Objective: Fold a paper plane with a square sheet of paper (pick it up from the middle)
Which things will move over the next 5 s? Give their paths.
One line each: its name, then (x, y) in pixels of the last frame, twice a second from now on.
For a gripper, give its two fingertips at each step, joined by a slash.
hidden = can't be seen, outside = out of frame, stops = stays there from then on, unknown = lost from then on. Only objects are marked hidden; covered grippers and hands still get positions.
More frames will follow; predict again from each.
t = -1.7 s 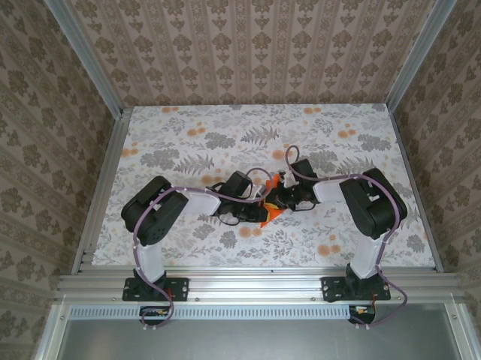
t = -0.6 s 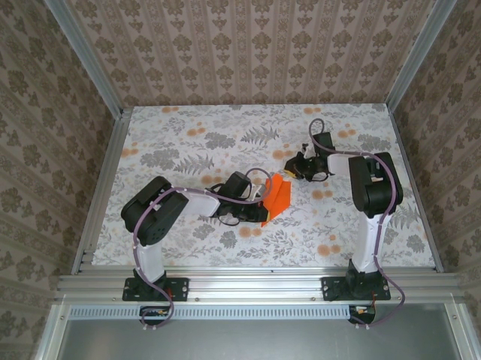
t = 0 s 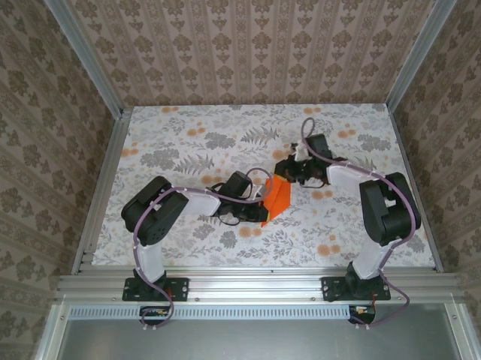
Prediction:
robot's left gripper: (267, 220)/(267, 220) (262, 222)/(263, 222) (236, 203)/(239, 202) (263, 209)/(264, 209) (266, 211)/(266, 211) (266, 216)/(266, 216) (267, 217)/(268, 217) (269, 218)/(269, 218) (271, 218)/(271, 218) (272, 218)/(272, 218) (264, 211)/(264, 211)
robot's right gripper: (273, 173)/(274, 174) (269, 195)/(270, 196) (268, 195)/(269, 196) (269, 191)/(273, 194) (281, 197)/(289, 202) (282, 203)/(291, 209) (281, 204)/(289, 210) (277, 201)/(284, 207) (272, 201)/(277, 206) stops

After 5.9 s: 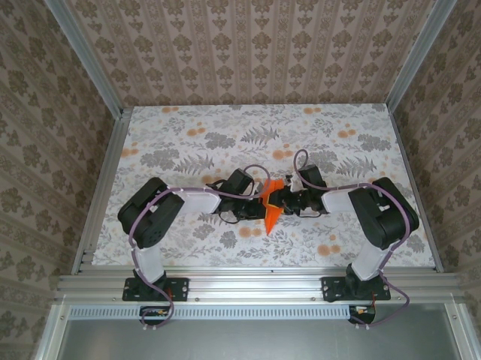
orange folded paper: (273, 202) (274, 198) (286, 198) (279, 208) (263, 217) (252, 221) (252, 221) (252, 221) (253, 221) stops
robot's left gripper: (265, 216)/(265, 216) (265, 215)/(265, 215) (249, 201)/(249, 201) (199, 199)/(202, 198) (181, 207)/(186, 204) (183, 214)/(193, 209) (207, 217)/(219, 215) (223, 222)/(234, 221) (228, 220)/(239, 219) (232, 220)/(242, 219) (235, 224)/(247, 222)
robot's right gripper: (266, 203)/(270, 207) (270, 204)/(271, 204) (282, 194)/(283, 194) (283, 202)/(285, 201) (253, 222)/(261, 217) (232, 219)/(257, 210) (266, 207)/(278, 207) (258, 225)/(259, 225) (258, 229)/(259, 229) (262, 228)/(263, 228) (262, 227)/(263, 228)

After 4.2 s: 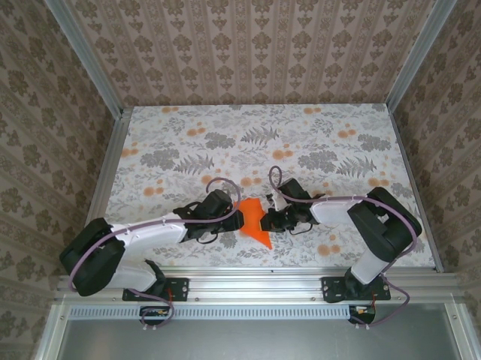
robot's left gripper: (230, 221)/(240, 219) (231, 222)/(243, 220) (238, 223)/(250, 220) (246, 218)/(254, 216) (250, 215)/(257, 213) (251, 215)/(251, 215) (246, 215)/(246, 215) stops
robot's right gripper: (260, 229)/(262, 229) (262, 227)/(263, 228) (262, 227)/(263, 227) (262, 226)/(263, 227) (262, 227)/(264, 227) (263, 226)/(265, 227) (270, 219)/(277, 217) (261, 243)/(269, 233) (256, 239)/(262, 229) (257, 233)/(262, 227) (257, 230)/(261, 226)

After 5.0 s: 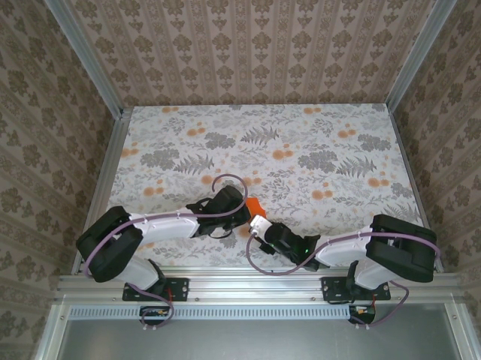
orange folded paper: (256, 218) (258, 217) (264, 211) (265, 210) (267, 210) (268, 210) (268, 211) (269, 211) (271, 210) stops
robot's left gripper: (247, 214)/(247, 214) (245, 216)/(249, 214) (235, 209)/(247, 203) (240, 210)/(248, 207) (253, 205)/(260, 203) (263, 204)/(268, 202) (265, 204)/(270, 203) (266, 205)/(271, 204) stops
robot's right gripper: (257, 231)/(261, 226) (260, 227)/(260, 227) (267, 221)/(267, 221) (272, 219)/(272, 219) (272, 218)/(272, 218) (271, 219)/(271, 219) (269, 219)/(272, 221) (274, 221)/(282, 223) (272, 223)/(283, 224) stops

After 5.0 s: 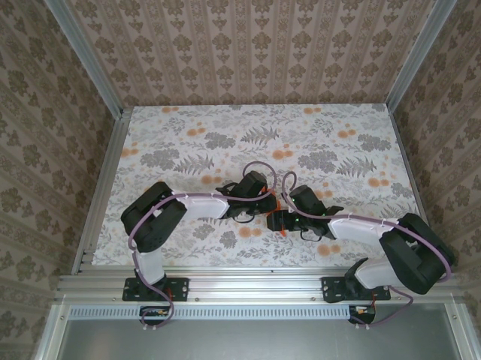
robot's left gripper: (269, 205)/(274, 204) (271, 203)/(276, 202) (271, 203)/(276, 202) (270, 201)/(277, 199) (261, 201)/(269, 199) (259, 205)/(268, 203) (263, 206)/(270, 205) (267, 205)/(273, 203) (267, 205)/(273, 203) (266, 204)/(273, 202) (266, 200)/(272, 198)
robot's right gripper: (269, 222)/(284, 221) (272, 222)/(283, 221) (274, 221)/(283, 220) (278, 218)/(282, 218) (272, 219)/(274, 220) (265, 225)/(267, 225) (268, 224)/(276, 225) (276, 218)/(291, 218) (272, 225)/(284, 218) (274, 224)/(284, 218) (275, 222)/(278, 220)

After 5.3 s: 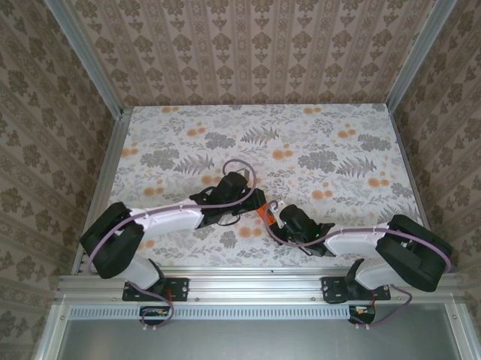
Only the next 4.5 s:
robot's left gripper: (256, 199)/(263, 197) (249, 206)/(256, 205) (250, 213)/(257, 211) (253, 211)/(259, 210) (252, 211)/(259, 210) (254, 208)/(261, 206) (257, 208)/(264, 206) stops

